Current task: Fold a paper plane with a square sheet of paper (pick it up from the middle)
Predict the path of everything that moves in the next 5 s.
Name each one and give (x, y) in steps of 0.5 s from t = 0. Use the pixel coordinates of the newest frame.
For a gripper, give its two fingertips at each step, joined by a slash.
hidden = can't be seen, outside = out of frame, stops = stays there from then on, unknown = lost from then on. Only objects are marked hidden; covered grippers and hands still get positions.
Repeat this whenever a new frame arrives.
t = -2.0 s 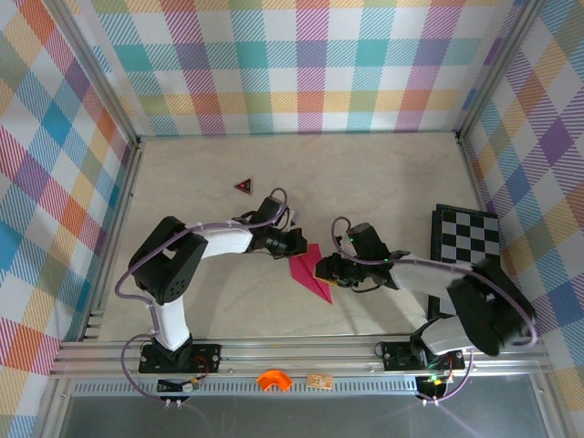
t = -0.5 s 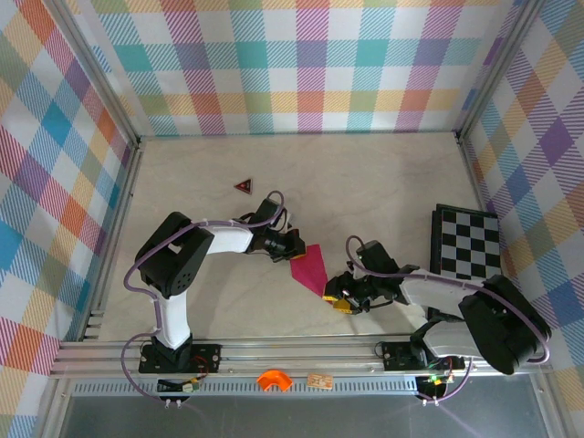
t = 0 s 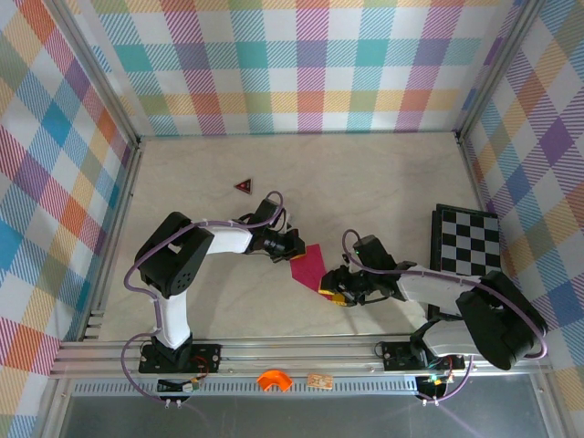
red folded paper: (310, 270) (310, 270) (314, 264) (326, 241) (334, 244) (322, 256) (320, 257) (318, 258) (314, 259) stops
robot's left gripper: (305, 253)/(305, 253) (305, 253)/(305, 253) (303, 247)/(306, 246) (281, 225)/(285, 224) (249, 223)/(254, 220) (237, 227)/(241, 224) (248, 232)/(253, 229) (259, 234)/(263, 231) (275, 235)/(276, 234) (293, 239)/(293, 238) (306, 242)/(306, 242)
robot's right gripper: (320, 291)/(329, 297) (319, 283)/(324, 286) (325, 282)/(326, 283) (340, 261)/(341, 261) (355, 257)/(356, 256) (318, 279)/(326, 270) (319, 272)/(332, 270) (321, 273)/(323, 274) (311, 271)/(313, 273) (306, 269)/(308, 272) (329, 255)/(335, 258)

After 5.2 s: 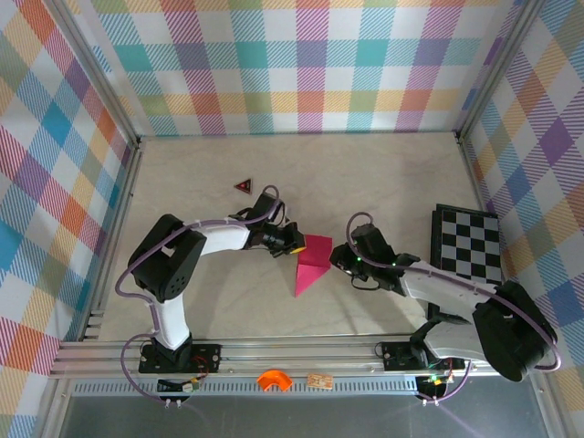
robot's left gripper: (305, 247)/(305, 247) (302, 252)/(302, 252) (302, 252)/(302, 252) (302, 252)/(302, 252) (302, 252)/(302, 252) (302, 252)/(302, 252) (299, 255)/(302, 254) (299, 258)/(309, 259) (302, 275)/(314, 285) (302, 276)/(313, 288) (304, 278)/(315, 291)
robot's right gripper: (334, 257)/(340, 260) (327, 264)/(336, 270) (323, 265)/(330, 270) (321, 256)/(329, 262) (320, 250)/(325, 254) (320, 252)/(322, 254) (320, 253)/(321, 253) (327, 252)/(327, 253) stops

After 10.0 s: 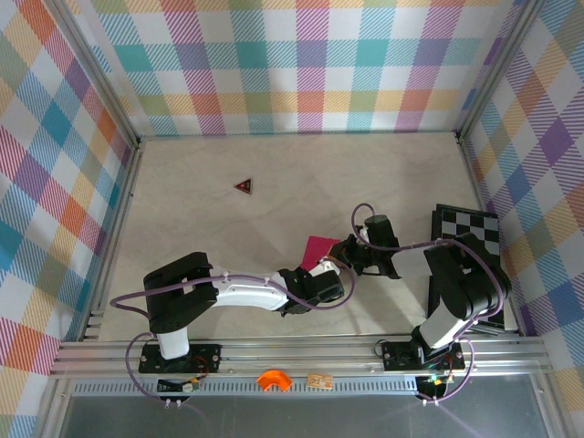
robot's left gripper: (304, 276)/(309, 282) (306, 278)/(307, 279) (304, 276)/(306, 278) (302, 279)/(302, 279) (306, 279)/(306, 279) (308, 277)/(308, 277) (309, 279)/(309, 279) (305, 280)/(305, 280) (305, 280)/(305, 280) (313, 286)/(313, 286) (315, 286)/(315, 287)
robot's right gripper: (329, 254)/(329, 255) (329, 254)/(329, 255) (329, 254)/(329, 255) (333, 251)/(339, 258) (351, 253)/(361, 261) (348, 257)/(354, 261) (329, 265)/(331, 266) (319, 258)/(320, 259) (321, 255)/(322, 255) (344, 264)/(345, 264) (336, 272)/(337, 272)

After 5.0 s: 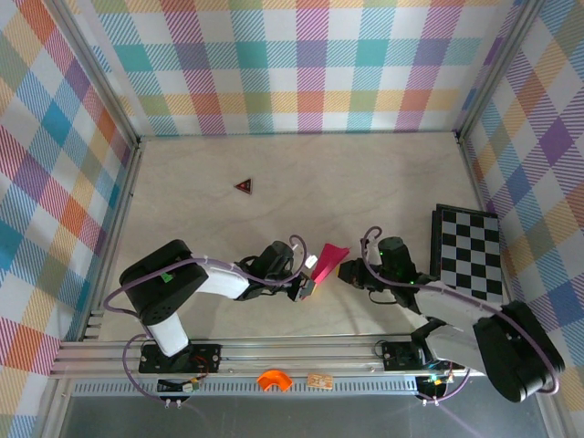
robot's left gripper: (315, 286)/(315, 287) (315, 285)/(315, 285) (315, 284)/(315, 284) (315, 283)/(315, 283) (315, 282)/(315, 282) (314, 282)/(314, 282) (314, 282)/(314, 282) (311, 282)/(312, 282) (309, 285)/(311, 285) (302, 291)/(305, 292) (305, 279)/(305, 279)
robot's right gripper: (336, 272)/(337, 272) (326, 266)/(326, 266) (324, 264)/(325, 265) (326, 261)/(327, 261) (325, 257)/(326, 258) stops

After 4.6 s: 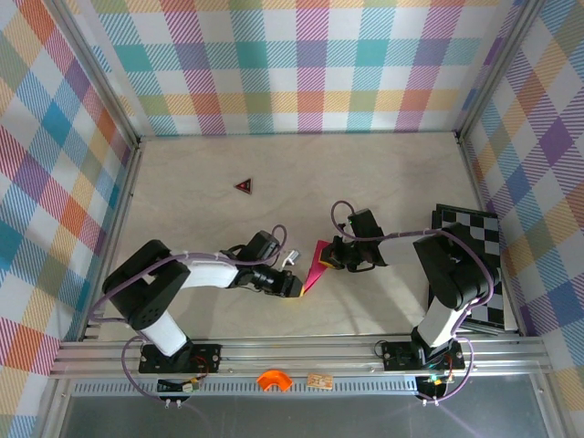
robot's left gripper: (298, 292)/(302, 293) (312, 274)/(312, 274) (318, 278)/(318, 278) (310, 287)/(310, 287) (299, 295)/(299, 295) (319, 281)/(320, 281) (302, 305)/(302, 305) (307, 285)/(307, 285) (317, 276)/(317, 276) (309, 285)/(309, 285) (309, 285)/(309, 285)

